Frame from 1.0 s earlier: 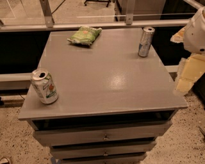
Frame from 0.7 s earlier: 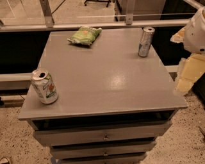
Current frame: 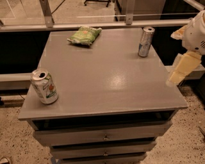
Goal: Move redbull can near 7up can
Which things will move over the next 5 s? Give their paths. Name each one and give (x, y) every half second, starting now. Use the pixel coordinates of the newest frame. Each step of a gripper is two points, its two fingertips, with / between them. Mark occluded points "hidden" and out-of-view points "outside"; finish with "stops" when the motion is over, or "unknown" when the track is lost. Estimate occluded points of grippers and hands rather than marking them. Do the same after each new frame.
silver and blue Red Bull can: (146, 42) (146, 42) (146, 42) (146, 42) (146, 42) (146, 41) (145, 39) (139, 41) (126, 43) (109, 50) (102, 52)
robot gripper: (169, 84)/(172, 36) (160, 72)/(169, 33) (150, 60)/(167, 30) (141, 49)/(161, 27) (139, 42)/(153, 29) (140, 37)/(148, 30) (138, 35)/(146, 28) (133, 37)/(141, 29) (120, 41)/(127, 31) (101, 48)/(108, 36) (95, 50)/(102, 37)

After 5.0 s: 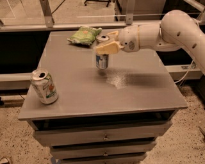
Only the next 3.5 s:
silver and blue Red Bull can: (102, 52) (88, 54) (75, 60) (66, 67) (62, 73) (58, 77) (57, 80) (57, 80)
white and green 7up can: (45, 86) (45, 86) (45, 86) (44, 87) (42, 87) stops
robot gripper: (95, 50)/(102, 37) (81, 52)/(87, 39) (67, 59)/(73, 44) (59, 68)/(64, 50) (55, 74)/(59, 55) (55, 82)/(54, 57) (65, 94)/(50, 54) (78, 86)/(67, 46)

